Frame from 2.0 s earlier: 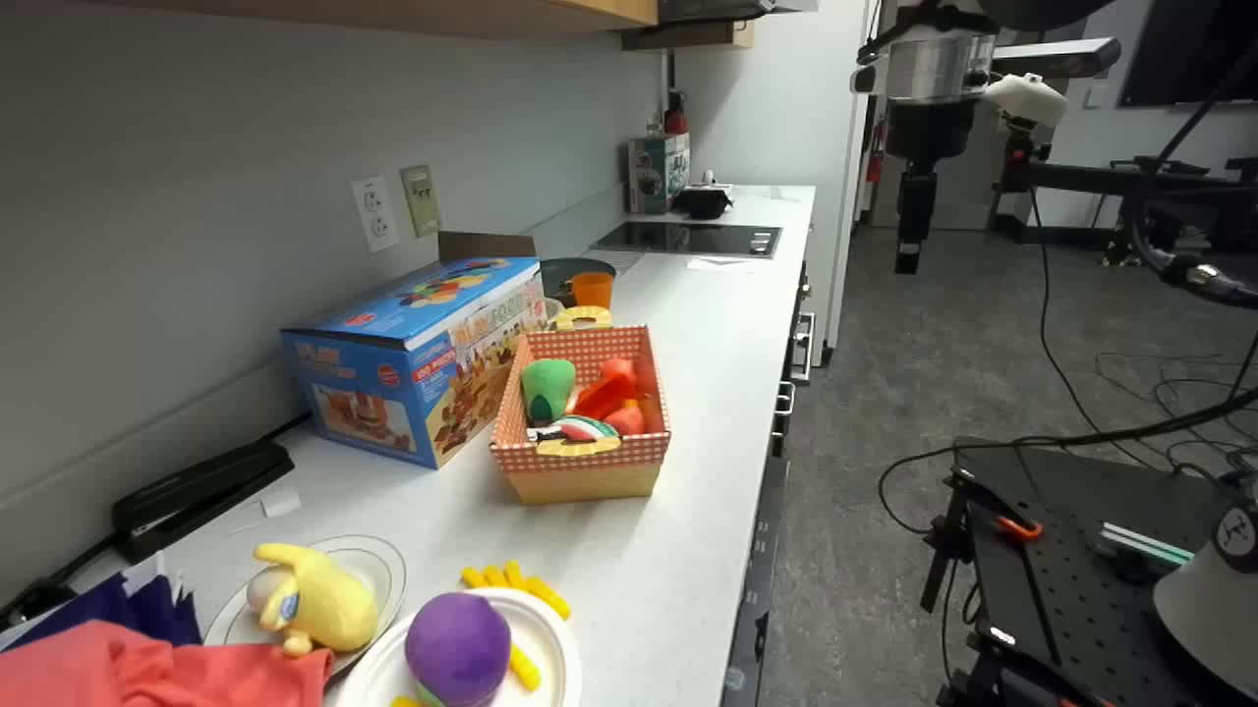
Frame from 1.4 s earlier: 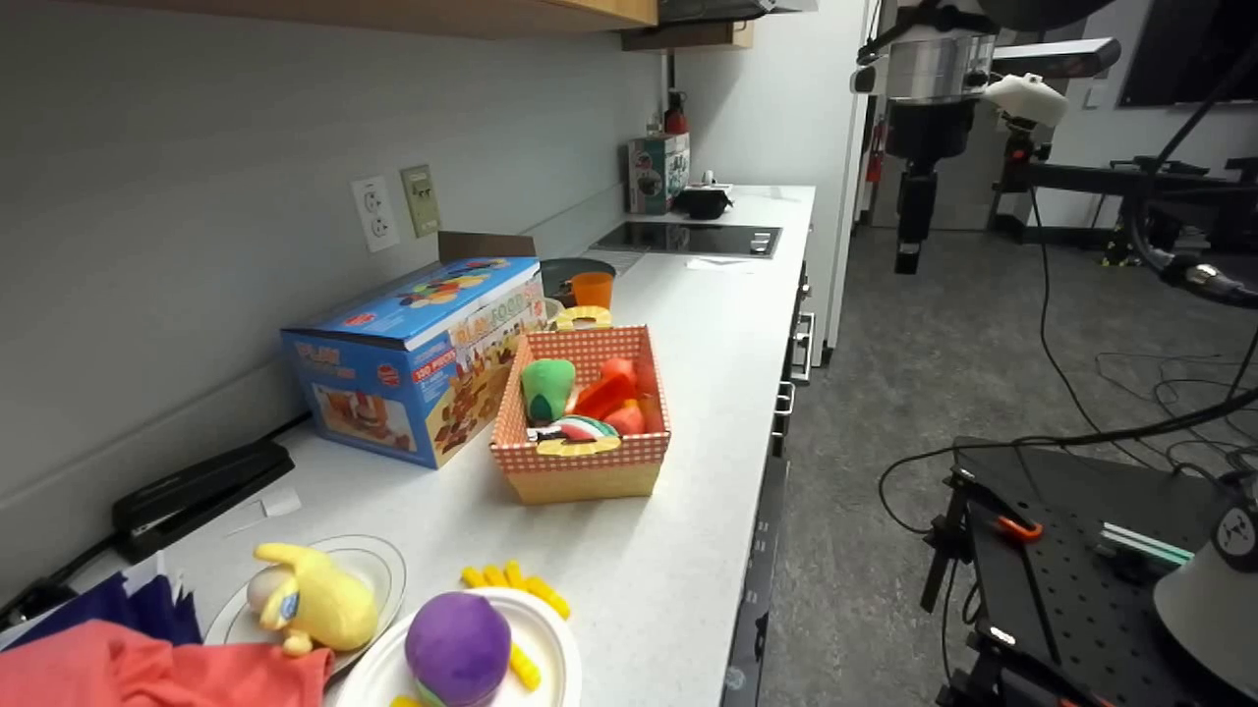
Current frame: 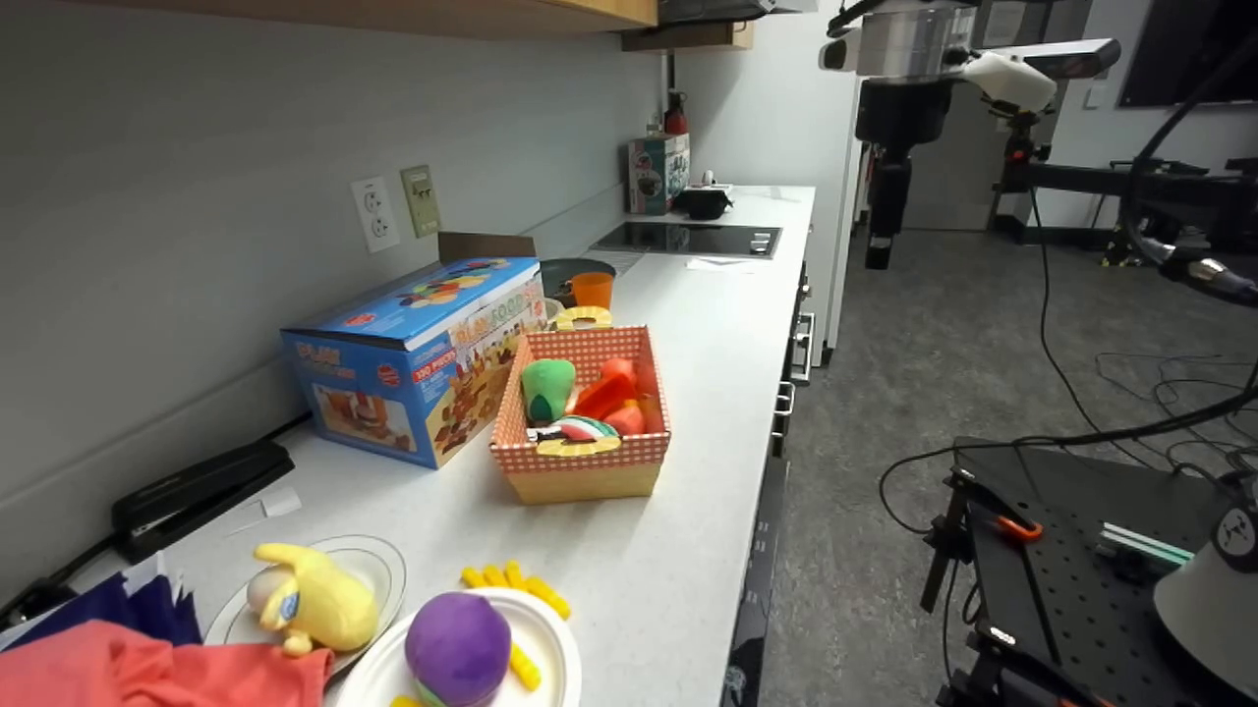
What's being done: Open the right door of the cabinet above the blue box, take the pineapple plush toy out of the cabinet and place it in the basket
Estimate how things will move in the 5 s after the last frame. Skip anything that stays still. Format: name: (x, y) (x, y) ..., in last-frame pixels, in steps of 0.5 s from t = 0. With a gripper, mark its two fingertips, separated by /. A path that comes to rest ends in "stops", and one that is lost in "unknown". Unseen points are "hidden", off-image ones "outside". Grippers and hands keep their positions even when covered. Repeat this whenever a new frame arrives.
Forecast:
black robot gripper: (875, 269)/(879, 261) (811, 203)/(817, 197) (794, 179)/(802, 173) (738, 70)/(746, 67) outside outside outside outside outside outside outside

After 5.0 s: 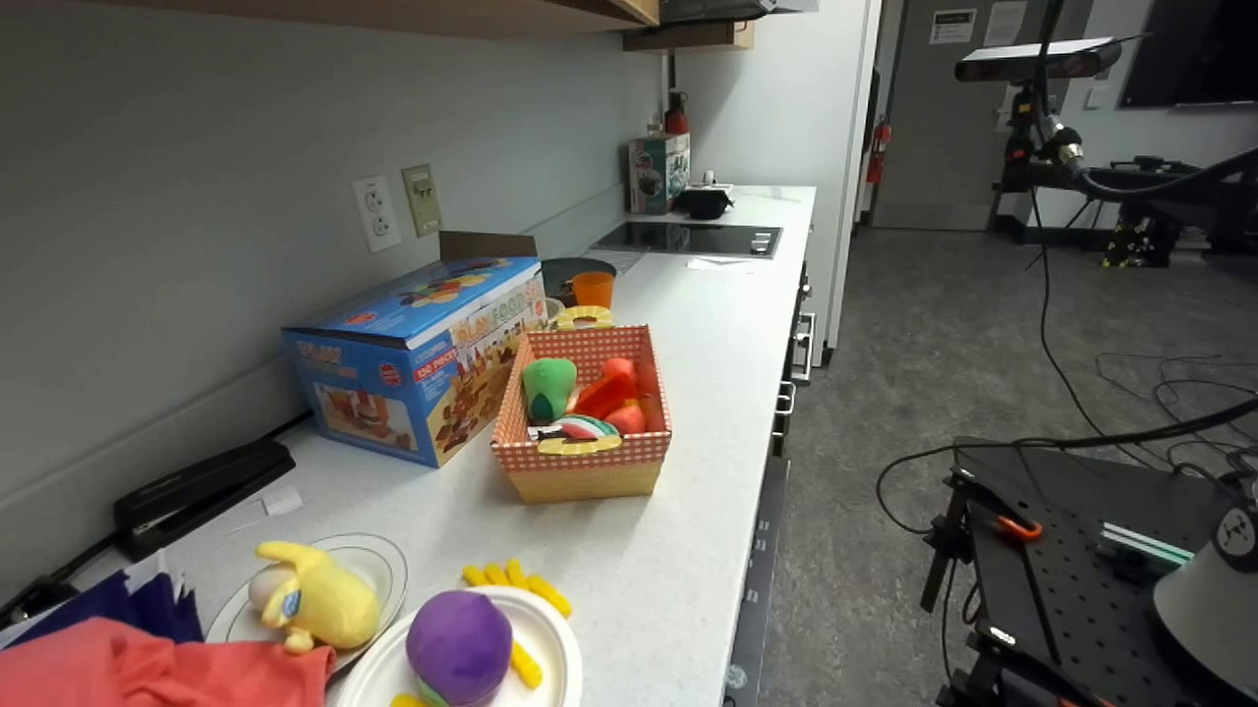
wooden cabinet door: (639, 8) (665, 8) (674, 8) (682, 8) (684, 8) (684, 8) (684, 8) (684, 8) (686, 8) (699, 8) (717, 8)

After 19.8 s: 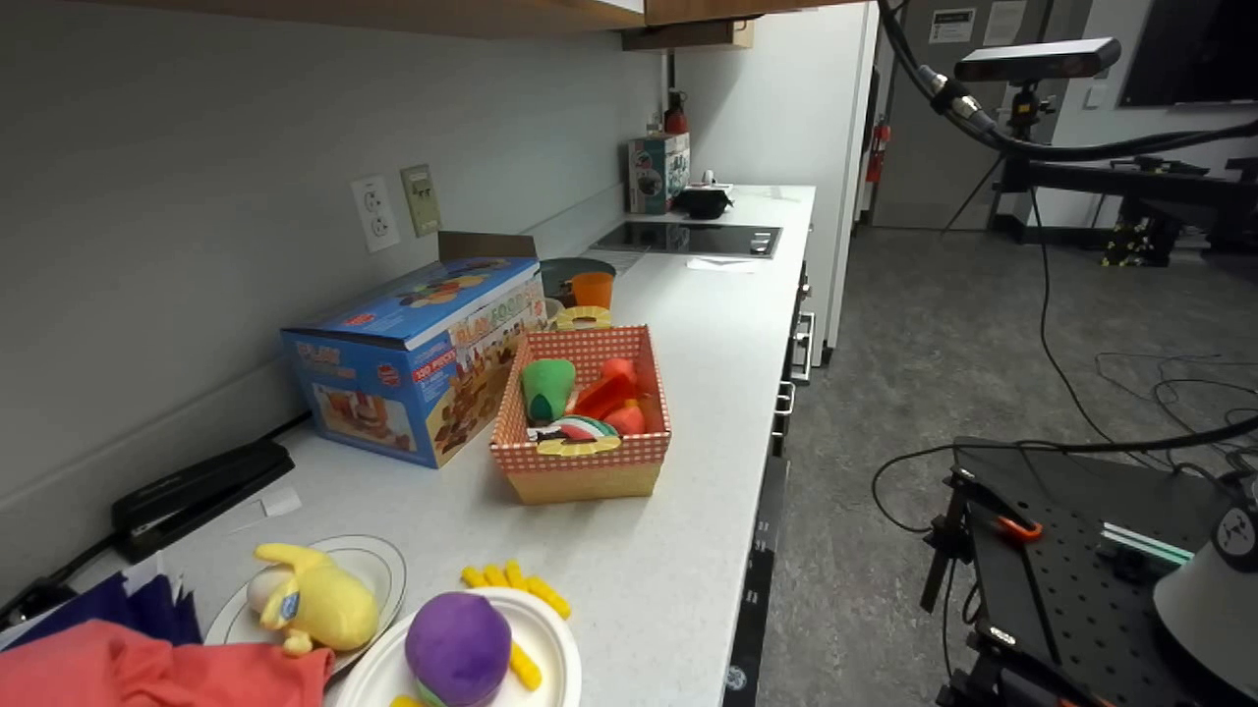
pineapple plush toy: hidden hidden hidden hidden hidden hidden hidden hidden (662, 84) (635, 162) (617, 202)
black robot gripper: outside outside outside outside outside outside outside outside outside (646, 96)/(654, 94) (623, 139)/(631, 136)

